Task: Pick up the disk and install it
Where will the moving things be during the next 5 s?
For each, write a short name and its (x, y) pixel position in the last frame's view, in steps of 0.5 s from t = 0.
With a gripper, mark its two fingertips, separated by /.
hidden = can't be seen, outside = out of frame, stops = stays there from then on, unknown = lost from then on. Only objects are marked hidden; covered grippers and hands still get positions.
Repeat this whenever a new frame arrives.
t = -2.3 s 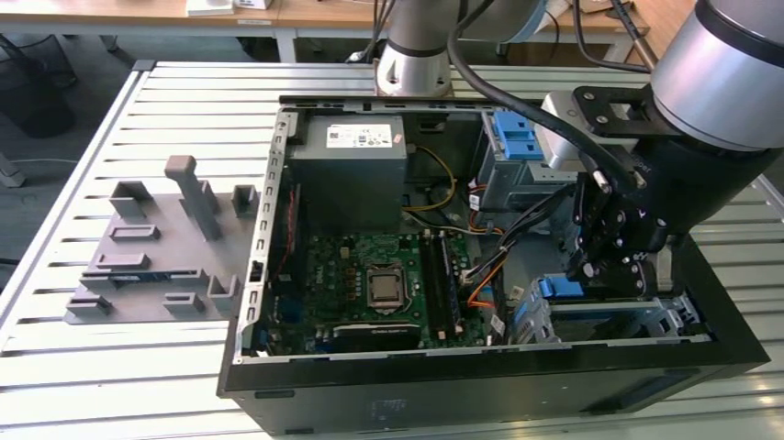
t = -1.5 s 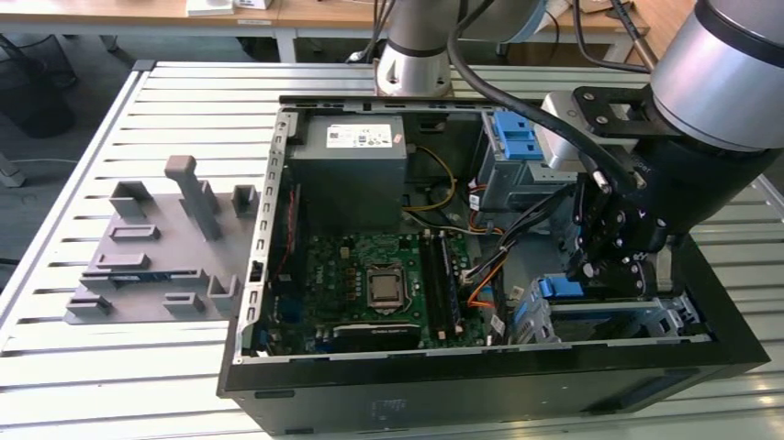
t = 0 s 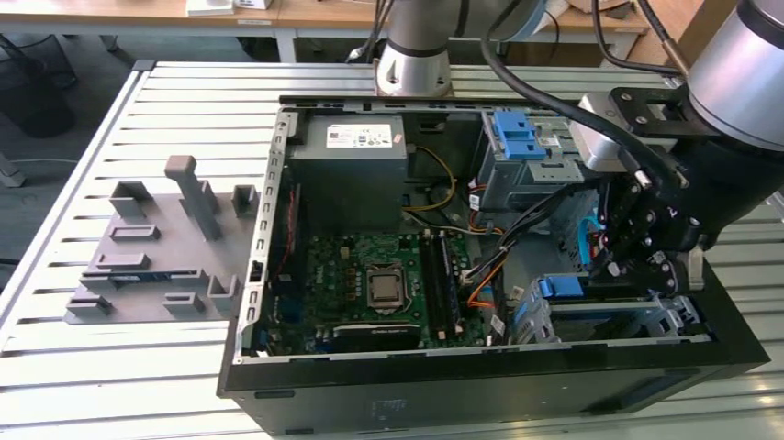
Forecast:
gripper: (601, 274)/(601, 274) (611, 273)/(611, 274) (620, 273)/(620, 273) (625, 269)/(625, 270) (627, 265)/(628, 266) (630, 260)/(630, 261) (631, 257)/(631, 257) (630, 252)/(630, 252) stops

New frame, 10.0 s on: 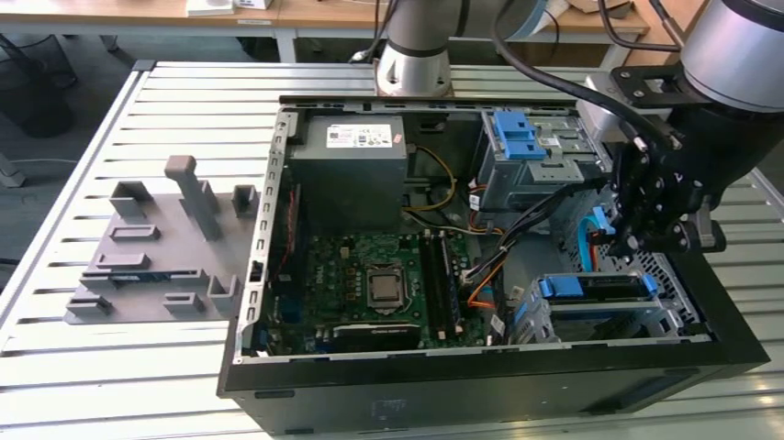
gripper: (617, 238)/(623, 251) (618, 240)/(624, 254) (618, 242)/(623, 253) (619, 245)/(622, 250) (620, 246)/(622, 252) (623, 253)/(625, 258) (621, 256)/(623, 261) (622, 262)/(625, 267) stops

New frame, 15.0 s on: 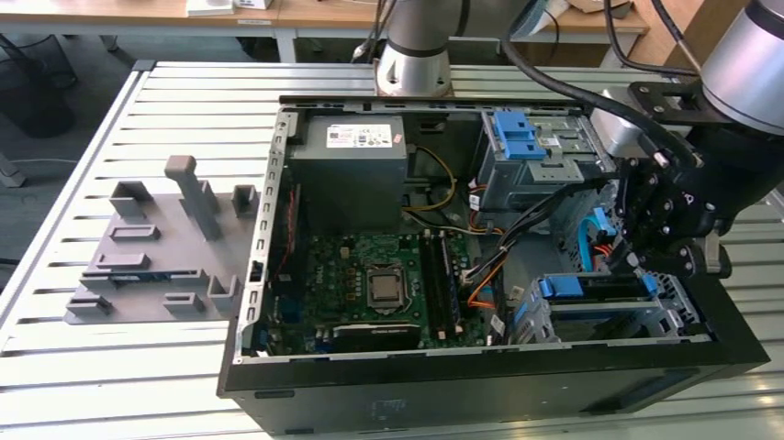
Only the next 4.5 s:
gripper: (621, 267)/(621, 267) (615, 267)/(615, 267) (611, 266)/(611, 267) (614, 261)/(614, 261) (615, 256)/(616, 257) (612, 254)/(612, 255) (615, 249)/(615, 250) (616, 245)/(616, 246) (615, 242)/(616, 242) (614, 239)/(615, 239)

